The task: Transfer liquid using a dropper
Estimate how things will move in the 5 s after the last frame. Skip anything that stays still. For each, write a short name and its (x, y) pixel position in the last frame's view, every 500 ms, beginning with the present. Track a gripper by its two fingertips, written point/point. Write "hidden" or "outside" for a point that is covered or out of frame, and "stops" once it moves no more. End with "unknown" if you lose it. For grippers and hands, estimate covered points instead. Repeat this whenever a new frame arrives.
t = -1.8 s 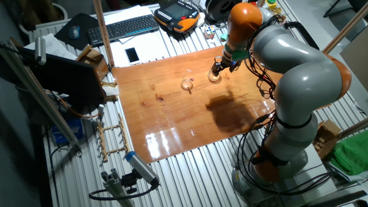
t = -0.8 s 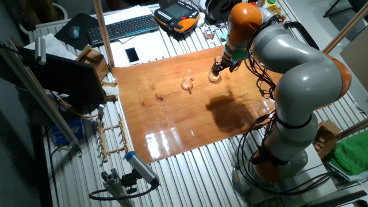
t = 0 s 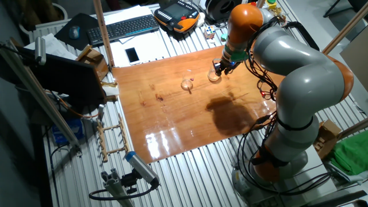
gripper: (218, 75)/(224, 73) (220, 74)/(220, 74) (216, 75)/(216, 75) (212, 77)/(212, 77) (208, 79)/(208, 79) (205, 80)/(205, 80) (202, 80)/(202, 80) (201, 80)/(201, 80) stops

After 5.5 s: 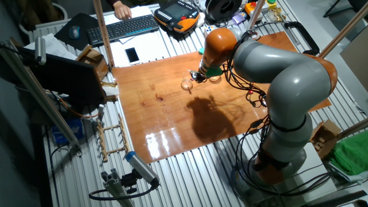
gripper: (199, 81)/(199, 81) (199, 81)/(199, 81) (198, 81)/(198, 81) (192, 81)/(198, 80) (190, 82)/(197, 80) stops

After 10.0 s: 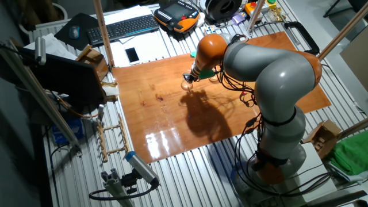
gripper: (189, 81)/(193, 80) (190, 81)/(192, 80) (190, 81)/(192, 81) (191, 81)/(192, 81) (191, 81)/(191, 81) (191, 81)/(191, 81) (191, 81)/(191, 80) (192, 79)/(192, 79) (193, 77)/(194, 76) stops

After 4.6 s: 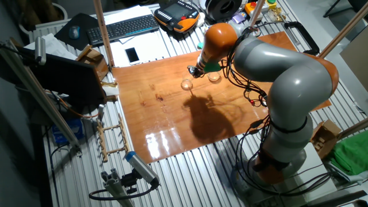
glass dropper with red bulb: (193, 77) (193, 77) (193, 77) (195, 75) (201, 72) (208, 70) (210, 69) (213, 69) (215, 68) (218, 67) (219, 67)
gripper: (196, 76)/(196, 76) (196, 76)/(197, 76) (196, 76)/(197, 76) (198, 74)/(198, 74) (203, 71)/(204, 71) (211, 69)/(211, 69) (215, 68)/(215, 68) (215, 68)/(216, 68) (216, 68)/(216, 68) (221, 64)/(222, 64) (221, 64)/(221, 64)

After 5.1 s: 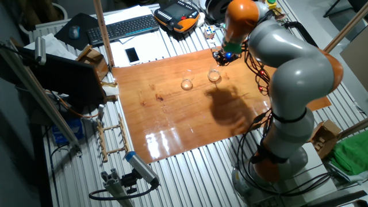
glass dropper with red bulb: (219, 67) (216, 68) (215, 70) (215, 71) stops
gripper: (220, 65)/(220, 65) (217, 67)/(218, 67) (216, 67)/(217, 67) (216, 68)/(216, 68) (215, 69)/(216, 69) stops

